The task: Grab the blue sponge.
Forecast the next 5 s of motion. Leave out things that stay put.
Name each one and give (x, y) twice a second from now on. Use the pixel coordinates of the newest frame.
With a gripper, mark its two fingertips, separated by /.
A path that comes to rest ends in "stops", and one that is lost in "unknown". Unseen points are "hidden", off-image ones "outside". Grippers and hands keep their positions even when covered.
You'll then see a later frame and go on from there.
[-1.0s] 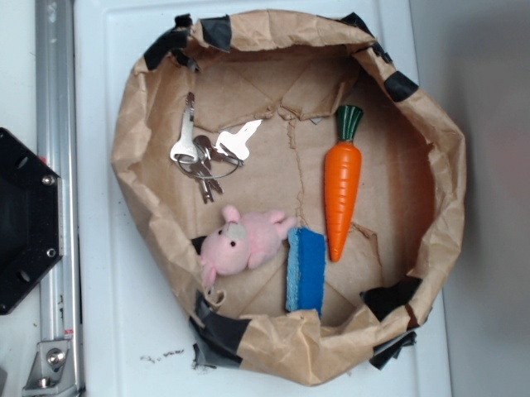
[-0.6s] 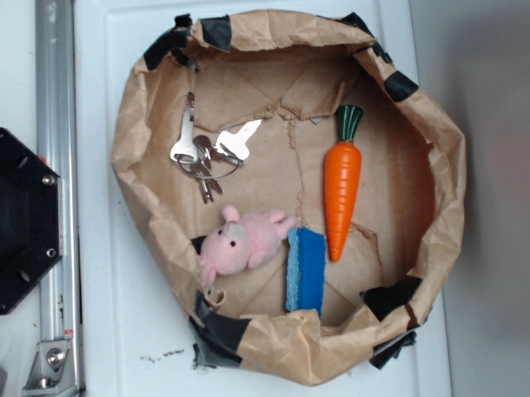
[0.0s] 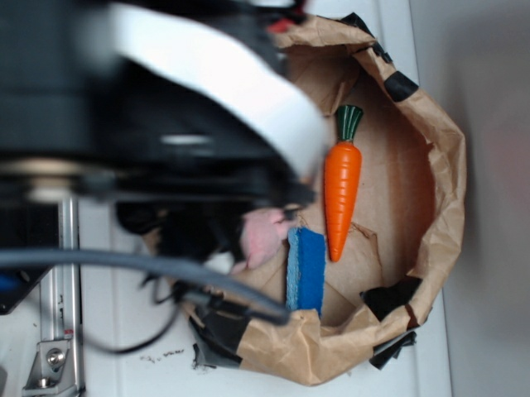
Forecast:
blue sponge: (306, 271) (306, 271) (306, 271) hidden hidden hidden (325, 260) hidden hidden hidden hidden
orange toy carrot: (343, 181) (343, 181) (343, 181) (344, 180) (349, 179) (361, 172) (364, 171) (364, 171) (365, 172) (357, 141) (348, 134)
pink plush bunny: (244, 243) (244, 243) (244, 243) hidden hidden hidden (238, 222) hidden hidden hidden hidden
robot's right gripper: (254, 95)/(232, 211) (335, 135)/(281, 212) (347, 224)/(286, 276) (346, 247)/(281, 284) (356, 234)/(292, 271) (379, 187)/(323, 236) (341, 174)/(305, 220) (340, 228)/(268, 266) (362, 242)/(290, 264) (368, 225)/(307, 256) (334, 181)/(313, 226)

